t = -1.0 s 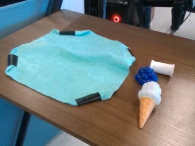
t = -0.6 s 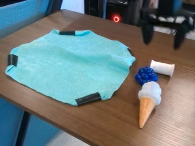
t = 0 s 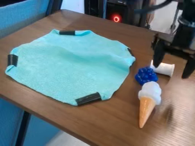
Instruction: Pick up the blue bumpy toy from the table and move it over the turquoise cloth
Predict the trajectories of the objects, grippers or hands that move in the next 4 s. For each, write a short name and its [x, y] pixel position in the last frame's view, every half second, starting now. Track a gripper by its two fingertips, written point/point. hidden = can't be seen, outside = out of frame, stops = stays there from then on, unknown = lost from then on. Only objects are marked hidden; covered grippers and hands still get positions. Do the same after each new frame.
blue bumpy toy: [146, 77] [146, 77] [146, 77] [152, 79] [150, 77] [142, 74] [131, 72] [113, 67] [98, 71]
black robot gripper: [156, 67]/[184, 78] [147, 68]/[174, 79] [139, 69]/[165, 80] [141, 74]/[164, 83] [140, 73]/[161, 79] [133, 69]/[150, 73] [122, 67]/[138, 69] [105, 62]/[121, 65] [90, 66]/[105, 69]

